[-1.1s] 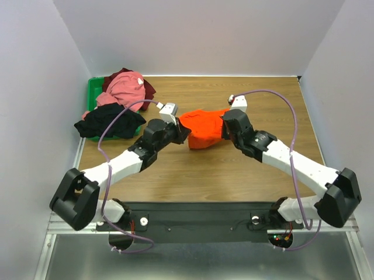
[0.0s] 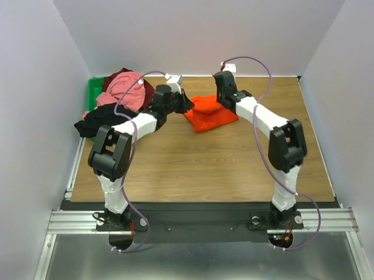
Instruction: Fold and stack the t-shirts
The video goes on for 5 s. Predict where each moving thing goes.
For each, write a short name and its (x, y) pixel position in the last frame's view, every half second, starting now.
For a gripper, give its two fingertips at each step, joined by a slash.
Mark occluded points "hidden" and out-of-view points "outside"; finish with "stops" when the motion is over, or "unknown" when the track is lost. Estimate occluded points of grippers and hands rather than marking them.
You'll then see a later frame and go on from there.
orange t-shirt: (211, 113) (209, 103) (210, 102) (211, 102) (213, 102) (212, 104) (219, 104) (241, 101) (271, 98) (285, 97) (291, 99)
robot's left gripper: (193, 104)/(193, 104) (172, 85)/(186, 82) (175, 91)/(189, 90) (177, 95)/(192, 94) (185, 98)/(200, 99) (197, 100)/(210, 102) (196, 101)/(210, 104) (184, 93)/(198, 96) (183, 94)/(197, 96) (184, 94)/(198, 97) (179, 96)/(194, 98)
robot's right gripper: (226, 95)/(226, 95) (220, 80)/(236, 81) (229, 90)/(246, 93) (236, 94)/(249, 99) (227, 97)/(239, 101) (210, 103)/(221, 104) (217, 104)/(218, 104) (253, 100)/(255, 100) (283, 99)/(285, 100) (297, 86)/(300, 87) (290, 86)/(309, 88)

